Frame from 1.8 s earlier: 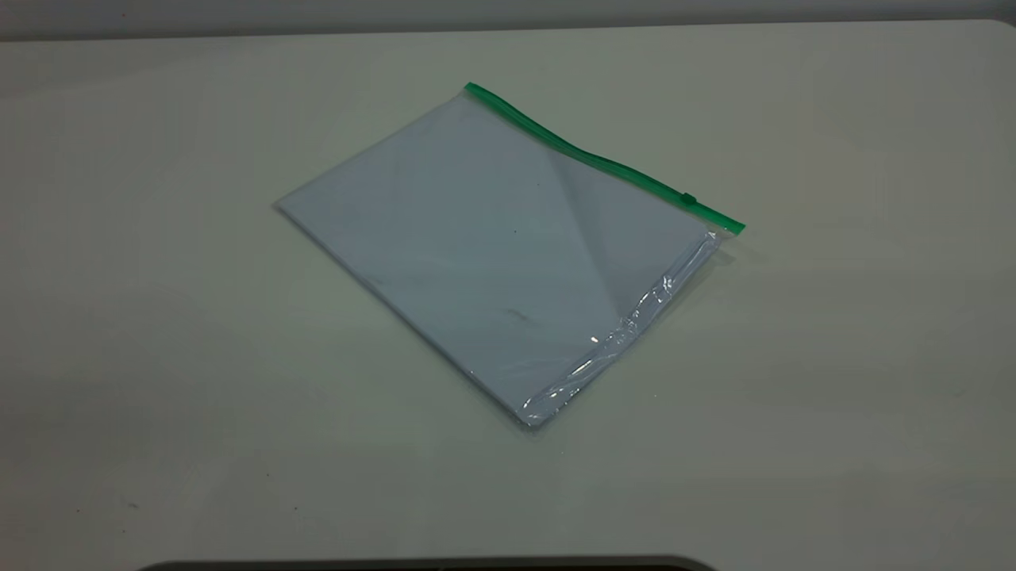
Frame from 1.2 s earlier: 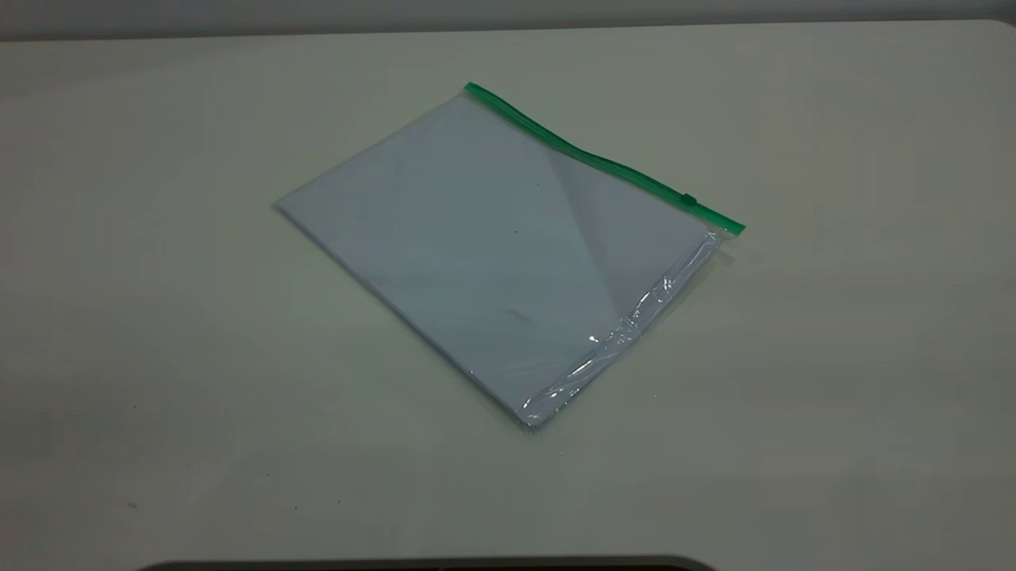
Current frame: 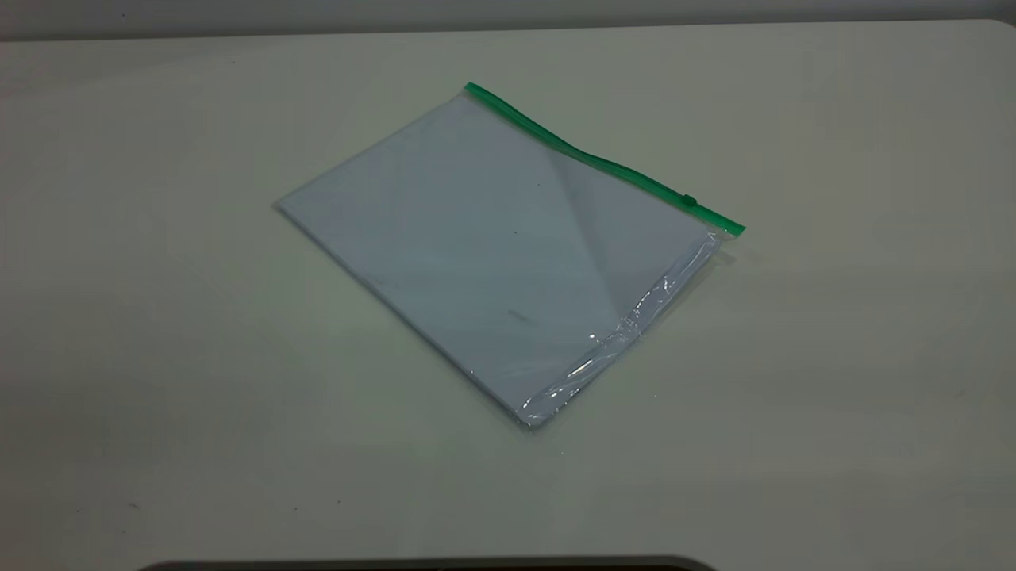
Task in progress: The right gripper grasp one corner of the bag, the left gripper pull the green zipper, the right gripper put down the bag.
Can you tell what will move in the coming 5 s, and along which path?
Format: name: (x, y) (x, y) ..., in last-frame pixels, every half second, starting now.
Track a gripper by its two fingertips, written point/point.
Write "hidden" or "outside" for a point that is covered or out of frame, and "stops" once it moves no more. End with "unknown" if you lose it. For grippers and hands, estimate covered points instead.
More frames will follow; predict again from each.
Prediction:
clear plastic bag with green zipper: (506, 246) (506, 246) (506, 246) (506, 246) (506, 246) (506, 245) (506, 244) (502, 244) (469, 256) (450, 268) (444, 273)
robot's left gripper: outside outside outside outside outside/(65, 1) outside outside outside (234, 15)/(285, 29) (376, 25)/(417, 47) (514, 73)/(540, 109)
robot's right gripper: outside outside (983, 51)/outside (772, 137)/(821, 156) (749, 185)/(777, 211) (717, 225)/(741, 248) (645, 226)/(671, 247) (662, 236)/(665, 239) (618, 229)/(619, 230) (585, 190)/(586, 190) (589, 195)/(590, 194)

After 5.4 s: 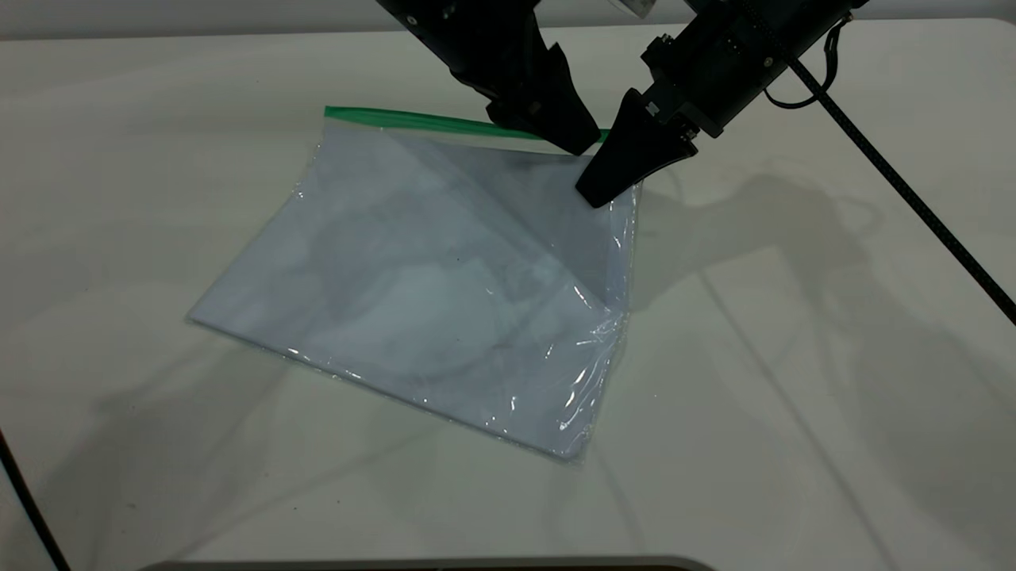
clear plastic bag with green zipper: (443, 274) (445, 276) (446, 277) (448, 277) (452, 272) (458, 273) (468, 269) (486, 261) (505, 256) stops
robot's left gripper: (569, 103)/(592, 142) (591, 114)/(613, 144) (601, 125)/(612, 141) (603, 133)/(606, 138) (597, 127)/(600, 132) (570, 120)/(572, 124) (558, 116)/(560, 121) (534, 111)/(536, 116) (491, 116)/(493, 121) (438, 129)/(440, 134) (382, 128)/(384, 132)
robot's right gripper: (589, 195)/(590, 195) (593, 199)/(594, 199) (592, 198)/(593, 197) (592, 197)/(594, 197) (602, 186)/(603, 185) (602, 174)/(603, 173) (609, 163)/(610, 163) (621, 152)/(622, 152) (646, 141)/(647, 142) stops

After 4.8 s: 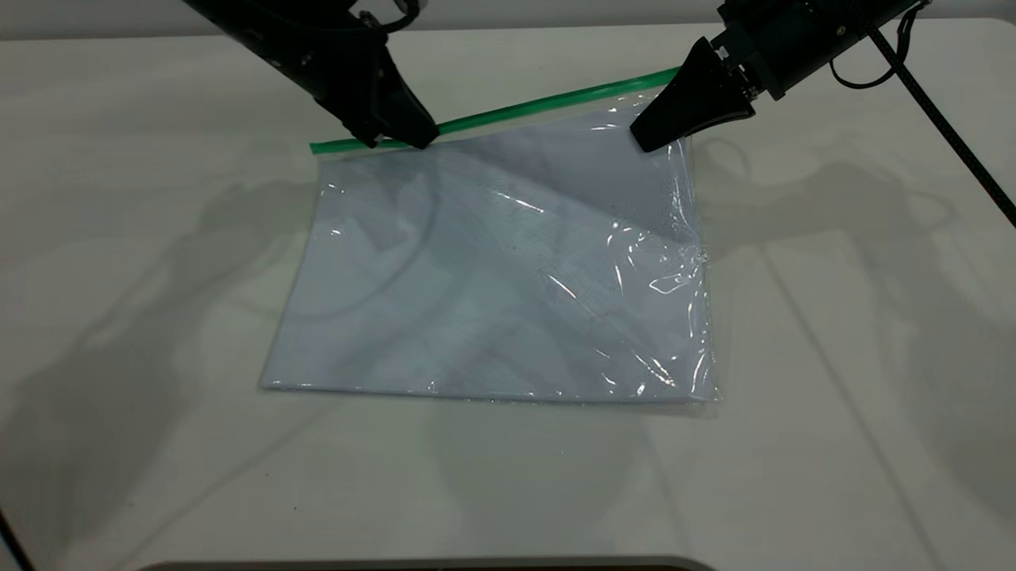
clear plastic bag with green zipper: (502, 254) (500, 252) (501, 252) (502, 252) (518, 255) (514, 282) stops
robot's left gripper: (416, 130)/(418, 135) (355, 127)/(357, 131) (335, 134)/(337, 139) (319, 137)/(321, 143) (301, 130)/(309, 146) outside outside outside outside outside outside
robot's right gripper: (646, 140)/(647, 141) (646, 139)/(647, 139) (648, 139)/(649, 139) (648, 139)/(649, 140) (655, 141)/(657, 142) (671, 128)/(695, 123) outside outside outside outside outside

